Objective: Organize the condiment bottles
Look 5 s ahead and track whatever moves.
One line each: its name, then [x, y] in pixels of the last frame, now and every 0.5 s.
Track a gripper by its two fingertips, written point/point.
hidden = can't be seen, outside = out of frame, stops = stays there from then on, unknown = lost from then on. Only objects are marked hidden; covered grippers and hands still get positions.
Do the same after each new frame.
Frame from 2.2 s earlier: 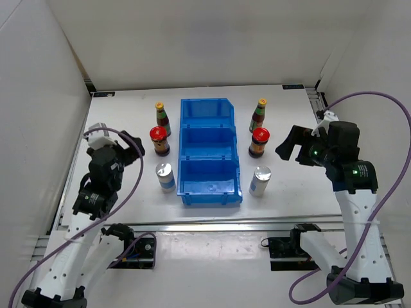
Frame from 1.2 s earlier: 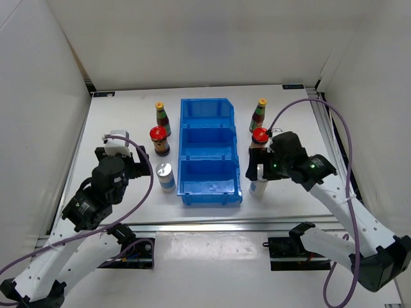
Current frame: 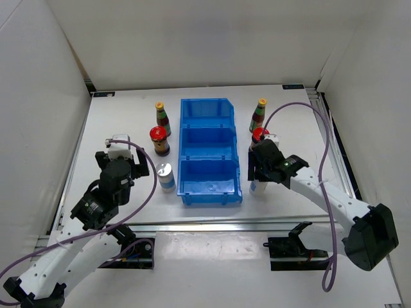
silver-capped white shaker: [260, 181] [258, 173] [245, 158] [227, 168] [226, 167] [224, 174] [224, 180] stops
robot's right gripper: [251, 175]/[268, 175] [257, 171]/[272, 171] [232, 153]/[247, 150] [216, 162]/[230, 158] [218, 161]/[231, 158] [213, 163]/[232, 158] [212, 159]/[234, 154] [213, 163]/[236, 156] [215, 171]/[238, 162] [212, 185]/[234, 174] [214, 187]/[235, 175]

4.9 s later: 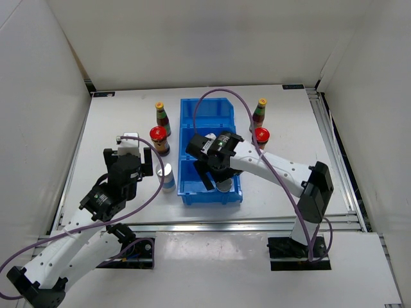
silver-capped white shaker: [224, 184] [224, 184] [224, 184] [225, 180] [226, 174] stops
silver-capped white shaker: [166, 177] [166, 177] [166, 177] [166, 177] [166, 177] [166, 177] [166, 177] [166, 177] [166, 177] [166, 177] [166, 167]
robot's left gripper: [120, 158]/[145, 158] [120, 158]/[145, 158] [120, 158]/[145, 158] [119, 158]/[144, 157] [119, 158]/[144, 157] [119, 158]/[144, 157] [119, 158]/[144, 157] [132, 157]/[157, 159] [156, 159]/[176, 164] [158, 166]/[178, 169] [157, 171]/[173, 173]
robot's right gripper: [214, 187]/[236, 175] [216, 187]/[233, 177] [217, 187]/[231, 179] [217, 177]/[231, 170] [218, 172]/[231, 166] [220, 168]/[234, 164] [217, 166]/[239, 159] [231, 162]/[256, 161] [239, 158]/[264, 162] [243, 158]/[268, 162] [248, 158]/[272, 166]

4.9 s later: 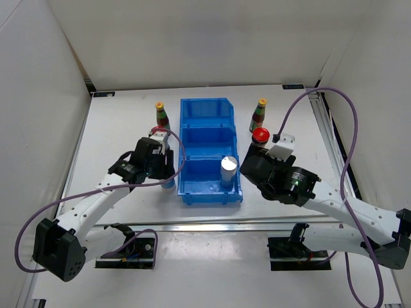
silver-capped white shaker: [166, 177] [166, 142] [186, 157] [190, 167] [191, 174] stops
robot's left gripper: [158, 171]/[174, 173] [151, 140]/[169, 142] [176, 151]/[193, 154] [185, 159]/[200, 163] [185, 165]/[200, 168] [182, 155]/[203, 160] [141, 142]/[166, 146] [130, 153]/[155, 156] [134, 153]/[159, 156] stops
robot's right gripper: [248, 159]/[272, 166] [249, 158]/[272, 165] [256, 161]/[275, 169] [256, 160]/[276, 170] [255, 160]/[277, 171] [256, 160]/[278, 171] [266, 147]/[290, 152] [253, 134]/[275, 132] [248, 132]/[268, 130] [252, 137]/[268, 135] [252, 136]/[268, 135]

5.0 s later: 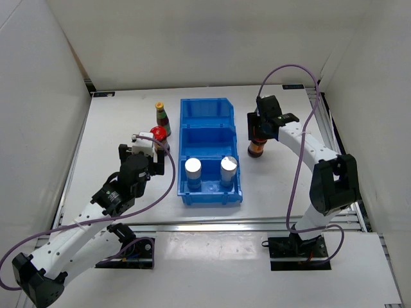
red-lidded sauce jar: [258, 142] [257, 129] [232, 129] [225, 141] stops
red-lidded sauce jar: [160, 141] [160, 141] [160, 141] [160, 141] [160, 141] [160, 141] [160, 141] [160, 141] [160, 141] [160, 137] [170, 115]
robot's left gripper: [135, 153]/[159, 156] [135, 153]/[159, 156] [135, 153]/[159, 156] [135, 153]/[159, 156] [135, 153]/[159, 156] [135, 149]/[159, 152] [138, 127]/[160, 125] [146, 131]/[166, 131] [149, 137]/[167, 137] [148, 138]/[164, 138] [155, 107]/[173, 107]
robot's right gripper: [252, 136]/[268, 135] [252, 125]/[268, 123] [222, 126]/[238, 121] [219, 139]/[233, 134] [217, 139]/[231, 134] [229, 117]/[253, 112] [242, 167]/[267, 169] [237, 166]/[262, 167] [239, 163]/[265, 166] [239, 164]/[264, 166] [243, 165]/[268, 168]

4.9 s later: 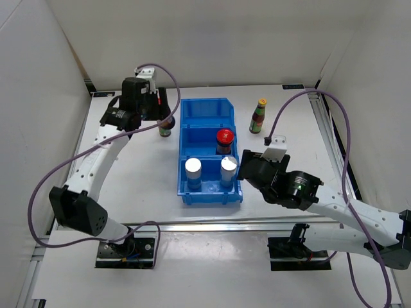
red-lidded sauce jar: [164, 114] [197, 123] [197, 139] [197, 142] stops
yellow-capped sauce bottle: [258, 116] [258, 116] [258, 116] [258, 116] [258, 116] [258, 116] [258, 116] [258, 116] [258, 116] [256, 113] [250, 100]
robot's left gripper: [152, 111]/[169, 111] [189, 119]/[206, 122] [188, 134]/[204, 137] [188, 137]/[205, 141] [175, 111]/[197, 114] [130, 134]/[155, 135] [117, 149]/[142, 147] [121, 148]/[146, 146] stops
robot's right gripper: [242, 165]/[267, 168] [243, 165]/[268, 168] [243, 165]/[268, 168] [243, 165]/[268, 168] [243, 165]/[268, 168] [266, 123]/[292, 129] [249, 119]/[270, 116] [246, 108]/[267, 105] [251, 108]/[269, 106] [255, 106]/[264, 105] [249, 93]/[258, 91]

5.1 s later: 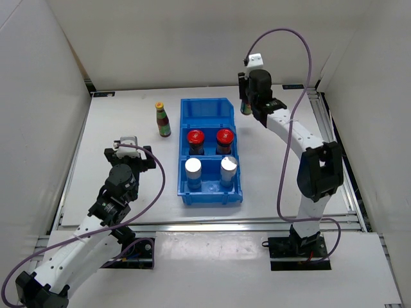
yellow-capped sauce bottle: [248, 97] [227, 103] [221, 112] stops
yellow-capped sauce bottle: [162, 119] [162, 119] [162, 119] [162, 119] [162, 119] [162, 119] [162, 119] [162, 119] [160, 117] [163, 94] [189, 87]
robot's left gripper: [124, 147]/[149, 146] [126, 147]/[151, 147] [127, 147]/[152, 146] [127, 147]/[152, 147] [127, 148]/[151, 147] [134, 127]/[158, 126] [154, 117]/[175, 118] [153, 113]/[171, 112] [151, 109]/[161, 109] [152, 84]/[163, 83] [181, 76]/[193, 76]
robot's right gripper: [243, 86]/[253, 85] [218, 91]/[226, 89] [215, 103]/[223, 101] [208, 100]/[227, 95] [227, 65]/[252, 62] [284, 141]/[296, 146] [268, 165]/[274, 168] stops

